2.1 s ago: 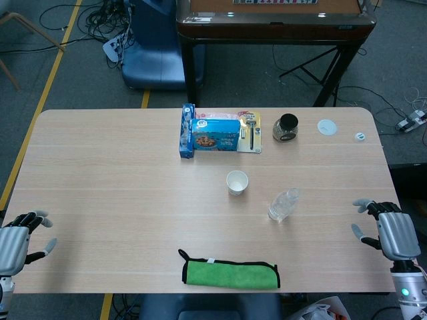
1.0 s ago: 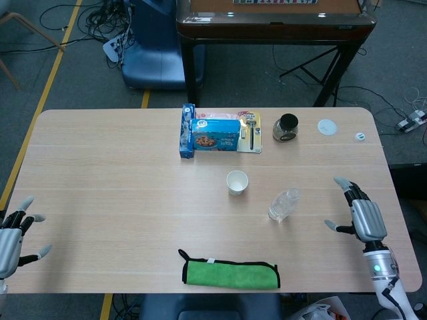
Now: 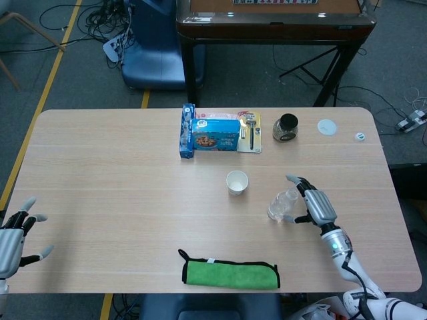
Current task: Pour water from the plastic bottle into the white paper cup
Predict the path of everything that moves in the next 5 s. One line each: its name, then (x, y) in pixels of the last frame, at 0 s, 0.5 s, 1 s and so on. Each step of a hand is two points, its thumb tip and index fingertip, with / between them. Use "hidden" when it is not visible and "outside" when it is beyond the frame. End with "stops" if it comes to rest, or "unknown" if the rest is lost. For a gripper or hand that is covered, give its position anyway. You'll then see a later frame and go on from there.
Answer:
clear plastic bottle: (282, 204) (277, 206) (271, 206) (272, 206) (278, 200) (284, 186) (288, 171) (284, 165) (279, 162) (274, 161) (269, 162)
left robot hand: (53, 247)/(47, 218) (52, 247)/(46, 217) (52, 246)/(45, 217) (52, 246)/(45, 218) (52, 245)/(45, 218) (52, 244)/(45, 217) (49, 243)/(42, 215) (46, 241)/(38, 213) stops
right robot hand: (284, 217)/(287, 176) (274, 220)/(272, 182) (268, 221)/(266, 191) (268, 220)/(269, 193) (273, 213)/(275, 187) (280, 200)/(282, 174) (286, 185)/(286, 159) (285, 178)/(282, 154) (284, 174)/(278, 152) (282, 173)/(275, 151) (276, 173)/(269, 152)

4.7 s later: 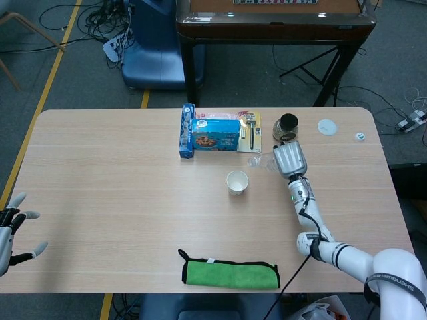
clear plastic bottle: (273, 161) (266, 163) (269, 161) (274, 161) (276, 160) (276, 159) (276, 159) (276, 159) (273, 164) (270, 167) (271, 170)
right robot hand: (280, 173)/(274, 151) (273, 173)/(266, 152) (273, 171)/(264, 151) (276, 171)/(267, 151) (276, 171)/(266, 151) (276, 171)/(267, 151) (275, 171)/(266, 151) (277, 171)/(268, 151) (280, 175)/(272, 153) (277, 179)/(272, 156) (272, 183)/(273, 158)

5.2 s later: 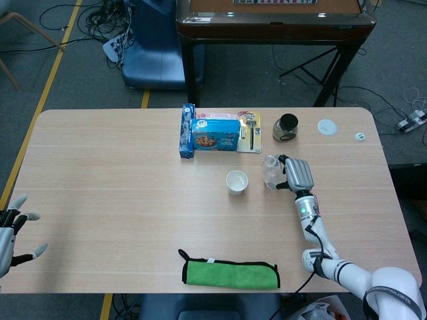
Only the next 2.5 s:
left robot hand: (47, 244)/(40, 217) (49, 245)/(41, 217) (49, 246)/(42, 218) (50, 246)/(43, 218) (51, 246)/(45, 218) (57, 247)/(52, 219)
right robot hand: (269, 185)/(274, 159) (268, 188)/(276, 163) (270, 191)/(277, 162) (275, 191)/(279, 155) (297, 195)/(300, 158) (334, 214)/(339, 175)

